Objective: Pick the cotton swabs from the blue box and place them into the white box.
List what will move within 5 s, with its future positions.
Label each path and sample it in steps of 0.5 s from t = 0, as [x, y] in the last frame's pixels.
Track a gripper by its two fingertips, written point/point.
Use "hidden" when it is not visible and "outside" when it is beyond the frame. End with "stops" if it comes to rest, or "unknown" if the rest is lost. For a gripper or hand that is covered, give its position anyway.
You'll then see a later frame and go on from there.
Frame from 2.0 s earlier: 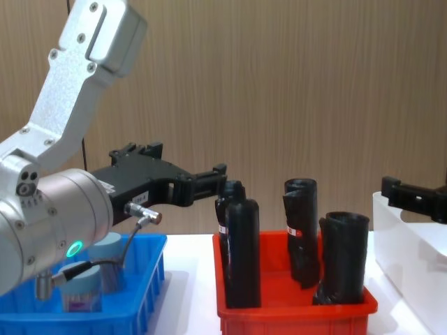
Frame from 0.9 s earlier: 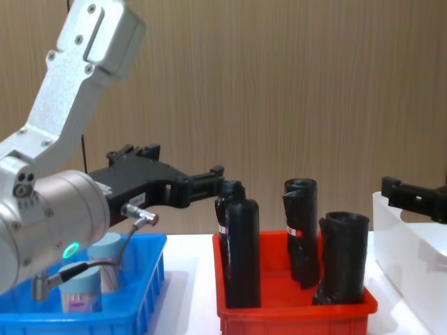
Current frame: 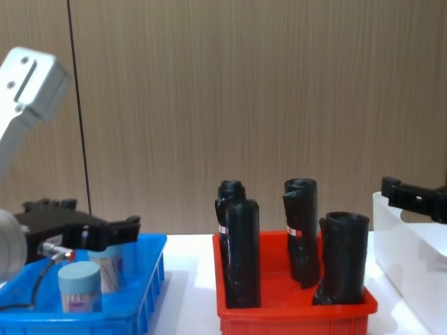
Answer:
clear swab jar with light blue lid: [81, 292] [81, 292] [81, 292] [81, 292] [82, 292] [83, 288] [93, 269] [112, 236] [144, 211] [180, 195] [217, 194]
left gripper: [72, 206]/[135, 224] [38, 240]/[103, 253] [42, 253]/[105, 261] [57, 261]/[112, 267] [63, 272]/[115, 276] [66, 272]/[110, 277] [74, 252]/[117, 256] [92, 214]/[135, 220] [120, 187]/[166, 196] [157, 169]/[201, 180] [196, 164]/[237, 178]

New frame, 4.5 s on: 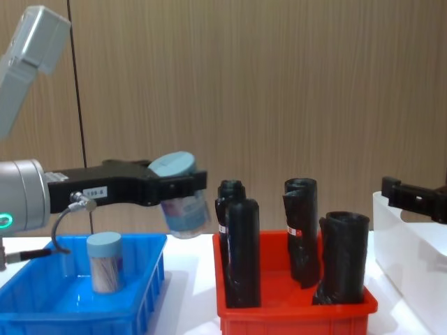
clear swab jar with light blue lid: [180, 195] [217, 194] [253, 194] [262, 193] stops
left gripper: [157, 169]/[201, 180] [196, 164]/[237, 178] [235, 159]/[274, 177] [245, 156]/[282, 174] stops
right gripper: [386, 186]/[446, 174] [386, 186]/[446, 174] [386, 186]/[446, 174] [386, 186]/[446, 174] [383, 186]/[445, 173] [377, 192]/[431, 173] [367, 200]/[409, 174] [349, 208]/[382, 177] [326, 217]/[356, 183] [306, 230]/[335, 193] [287, 235]/[308, 197]

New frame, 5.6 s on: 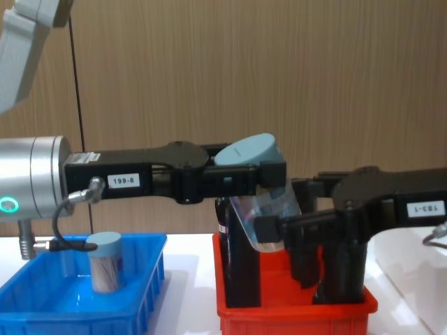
clear swab jar with light blue lid: [261, 193] [261, 193] [264, 190] [269, 182] [276, 172] [283, 161] [331, 140] [378, 131] [422, 140] [444, 149] hidden
left gripper: [244, 155]/[281, 174] [244, 155]/[281, 174] [244, 154]/[280, 174] [247, 154]/[281, 175] [250, 154]/[282, 177] [254, 154]/[283, 179] stops
right gripper: [261, 230]/[288, 191] [243, 237]/[269, 194] [245, 236]/[269, 199] [250, 231]/[273, 197] [257, 223]/[280, 192] [263, 215]/[286, 187] [309, 190]/[336, 169] [355, 176]/[384, 160] [400, 178]/[429, 167] [429, 188]/[446, 178] [442, 201]/[446, 190]

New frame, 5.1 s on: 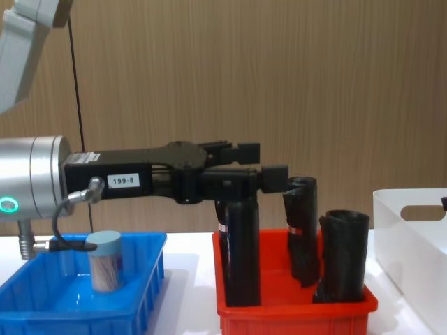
left gripper: [254, 154]/[283, 179] [253, 156]/[285, 181] [246, 162]/[287, 187] [233, 165]/[282, 190] [217, 164]/[270, 188] [196, 160]/[254, 184] [173, 154]/[234, 177] [160, 151]/[224, 173] stops
right gripper: [444, 203]/[446, 193] [436, 205]/[446, 194] [417, 208]/[446, 196] [399, 206]/[446, 192] [389, 196]/[446, 183] [386, 187]/[446, 175] [386, 186]/[446, 174] [386, 186]/[446, 174] [379, 195]/[440, 182] [358, 217]/[417, 202] [336, 240]/[389, 222]

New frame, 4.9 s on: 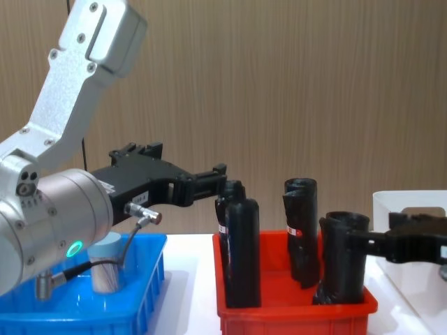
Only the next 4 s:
thick black garbage bag roll: [343, 262] [343, 262] [343, 261] [342, 253] [346, 209] [368, 147] hidden hidden hidden
right gripper: [337, 239]/[393, 221] [331, 245]/[374, 230] [329, 245]/[365, 234] [331, 232]/[362, 224] [340, 174]/[368, 168] [365, 113]/[393, 109] outside outside outside

